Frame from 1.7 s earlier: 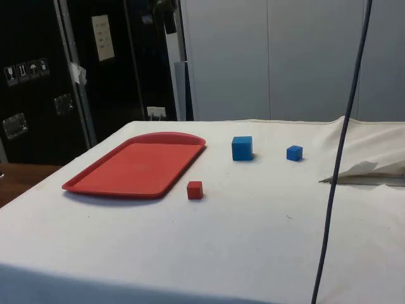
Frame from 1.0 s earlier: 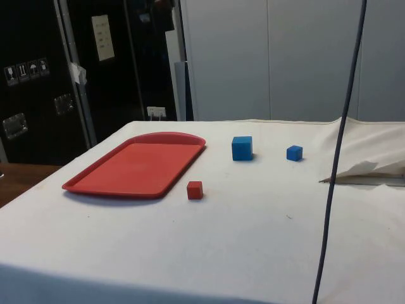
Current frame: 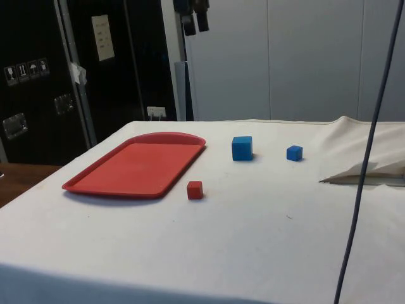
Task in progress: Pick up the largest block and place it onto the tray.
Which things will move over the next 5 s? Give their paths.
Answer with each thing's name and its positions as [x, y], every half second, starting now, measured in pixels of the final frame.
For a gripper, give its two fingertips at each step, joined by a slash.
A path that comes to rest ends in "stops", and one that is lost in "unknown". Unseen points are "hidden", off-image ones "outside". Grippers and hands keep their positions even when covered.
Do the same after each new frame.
black robot gripper: [190, 34]/[204, 30] [205, 47]/[216, 43] [215, 57]/[224, 53] [220, 63]/[228, 58] [225, 71]/[232, 65] [229, 82]/[235, 74] [234, 100]/[239, 90] [238, 117]/[244, 106] [242, 132]/[247, 120] [242, 140]/[247, 128] [242, 147]/[246, 133]

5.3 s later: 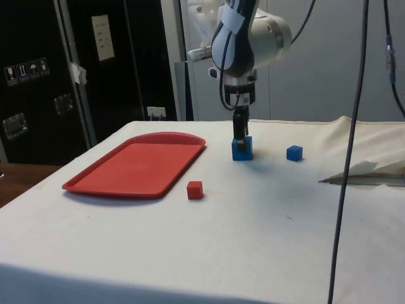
large blue cube: [242, 148] [242, 148] [235, 144] [217, 134] [198, 125] [179, 121] [165, 128] [151, 136] [146, 146] [147, 155] [146, 157]
black robot gripper: [242, 150]/[244, 136] [244, 155]/[245, 143] [236, 151]/[238, 141] [217, 142]/[220, 132] [199, 133]/[202, 123] [179, 129]/[183, 120] [164, 137]/[169, 127] [150, 144]/[155, 135] [145, 155]/[150, 146] [145, 163]/[151, 151] [142, 160]/[150, 146]

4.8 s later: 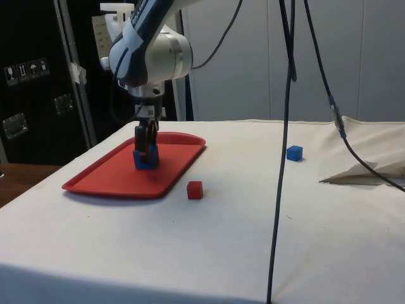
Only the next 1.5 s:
black robot gripper: [144, 163]/[152, 148] [139, 155]/[147, 143] [127, 139]/[137, 127] [116, 118]/[128, 108]

